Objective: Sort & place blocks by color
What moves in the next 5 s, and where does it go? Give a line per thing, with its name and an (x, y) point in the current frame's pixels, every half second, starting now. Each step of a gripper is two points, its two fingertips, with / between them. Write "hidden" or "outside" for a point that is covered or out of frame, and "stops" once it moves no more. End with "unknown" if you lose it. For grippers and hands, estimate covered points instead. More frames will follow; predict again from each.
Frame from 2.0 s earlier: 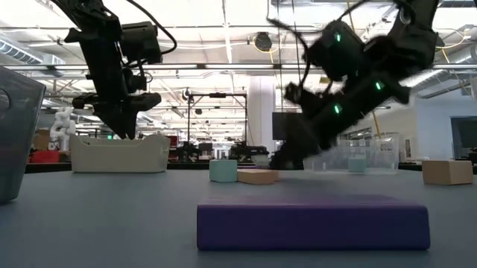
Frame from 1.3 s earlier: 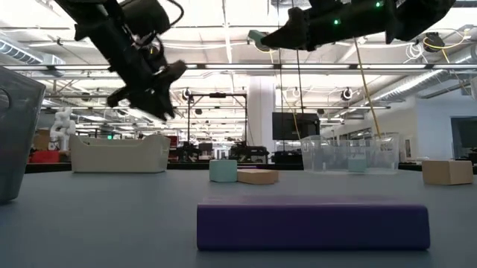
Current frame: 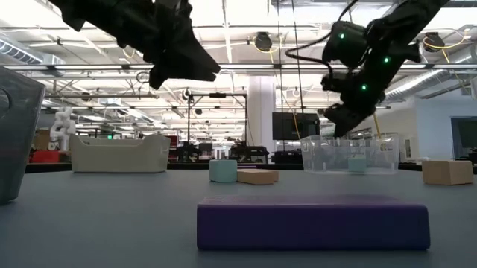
flat teal block: (331, 132) (350, 150) (353, 167) stops
teal cube: (223, 170) (223, 170) (223, 170) (223, 170) (223, 170) (230, 146) (241, 68) (243, 43) (242, 54) (241, 56) (241, 58)
robot's left gripper: (216, 75)/(220, 67) (218, 102)/(222, 95) (215, 140)/(224, 130) (216, 142)/(225, 138) (220, 165)/(231, 166) (224, 165)/(230, 164) (245, 37)/(250, 28) (242, 49)/(247, 47) (241, 51)/(246, 53) (241, 53)/(246, 56) (241, 56)/(245, 59)
robot's right gripper: (338, 135)/(343, 131) (346, 148)/(354, 144) (340, 149)/(351, 145) (329, 143)/(340, 140) (328, 142)/(338, 139) (327, 142)/(338, 139) (314, 135)/(324, 133) (270, 55)/(270, 75) (257, 34)/(258, 58) (244, 44)/(246, 69) (243, 50)/(244, 63)

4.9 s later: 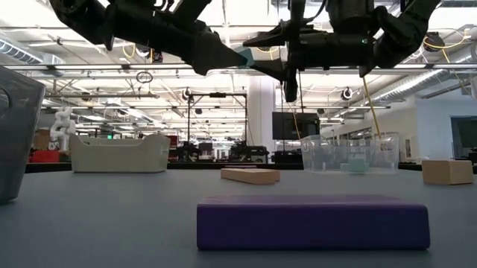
teal cube: (241, 57) (241, 58) (240, 58) (239, 60) (243, 57) (242, 60) (251, 65) (275, 79) (304, 99) (333, 118) (327, 156)
robot's left gripper: (241, 54)/(246, 57) (241, 54)/(246, 58) (240, 57)/(245, 60) (240, 57)/(245, 61) (242, 55)/(247, 58) (241, 58)/(246, 61) (234, 56)/(242, 59) (220, 68)/(234, 67) (218, 82)/(231, 75) (231, 90)/(241, 79) (224, 112)/(229, 108)
robot's right gripper: (243, 49)/(244, 65) (242, 46)/(244, 70) (242, 47)/(244, 68) (243, 54)/(245, 65) (240, 41)/(243, 68) (236, 53)/(239, 67) (242, 58)/(245, 68) (268, 37)/(269, 45) (296, 65)/(299, 68) (331, 117)/(338, 117) (332, 124)/(339, 123)

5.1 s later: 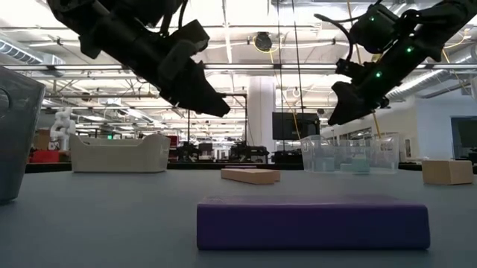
long tan plank: (248, 176) (248, 176) (246, 175) (244, 175) (247, 175) (250, 176) (254, 176) (250, 176) (240, 175) (232, 175) (232, 175)
robot's left gripper: (226, 113)/(230, 109) (236, 138)/(236, 142) (248, 147)/(245, 150) (240, 162)/(234, 166) (255, 146)/(248, 150) (250, 155)/(238, 159) (249, 175)/(240, 177) (238, 184)/(233, 181) (236, 163)/(235, 161) (236, 179)/(232, 182) (242, 182)/(244, 185)
robot's right gripper: (330, 123)/(339, 122) (322, 115)/(334, 116) (322, 115)/(333, 116) (320, 113)/(332, 114) stops

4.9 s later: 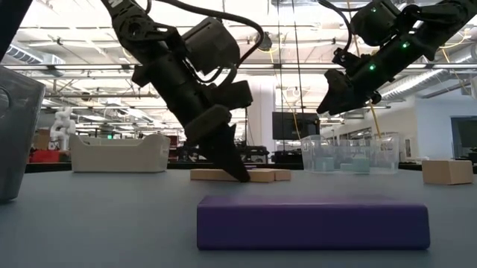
long tan plank: (232, 175) (234, 174) (254, 120) (260, 57) (265, 39) (266, 31) (159, 17) (34, 4) hidden hidden hidden
robot's left gripper: (241, 180)/(245, 184) (247, 173)/(252, 173) (269, 114)/(276, 110) (268, 48)/(276, 41) (271, 34)/(278, 25) (275, 30)/(282, 20) (192, 14)/outside outside outside outside outside
robot's right gripper: (319, 111)/(330, 113) (319, 111)/(330, 113) (319, 111)/(330, 112) (307, 93)/(318, 96) (297, 77)/(307, 87) (293, 63)/(298, 80) (298, 72)/(302, 88) (347, 99)/(340, 115) (403, 134)/(387, 133) (436, 136)/(409, 140) (456, 158)/(429, 160)

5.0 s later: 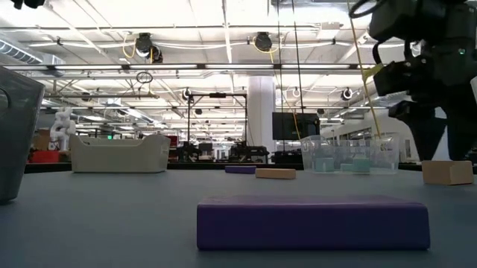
thick tan block: (447, 173) (440, 172) (396, 129) (342, 76) (288, 23) (267, 4) (253, 3) (250, 1) (223, 0) hidden hidden
robot's left gripper: outside outside outside (236, 35)/(247, 10) outside outside outside outside outside outside outside
robot's right gripper: (456, 158)/(429, 160) (468, 179)/(441, 175) (432, 169)/(420, 168) (286, 47)/(285, 52) (268, 14)/(269, 21) outside/(253, 3) outside/(238, 3) (242, 13)/(243, 27) (279, 72)/(282, 84) (268, 105)/(276, 115) (274, 134)/(285, 137)

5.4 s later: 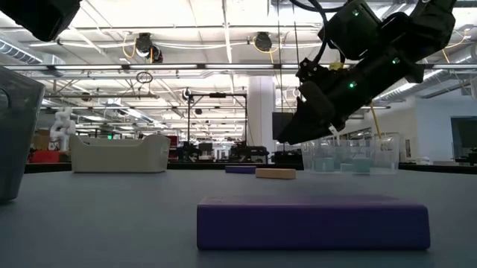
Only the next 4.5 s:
short flat tan block: (276, 173) (272, 173) (265, 173) (263, 173) (263, 173) (264, 162) (266, 143) (260, 75) (257, 41) (254, 35)
robot's left gripper: outside outside outside outside outside outside (207, 31)/(216, 7) (212, 55)/(226, 41) (226, 39)/(240, 24) (237, 40)/(250, 23)
robot's right gripper: (280, 142)/(290, 144) (278, 167)/(290, 168) (262, 166)/(276, 166) (260, 165)/(278, 166) (258, 173)/(276, 173) (264, 183)/(275, 181) (261, 149)/(267, 149) (254, 68)/(258, 68) (252, 46)/(256, 42) (248, 32)/(250, 24)

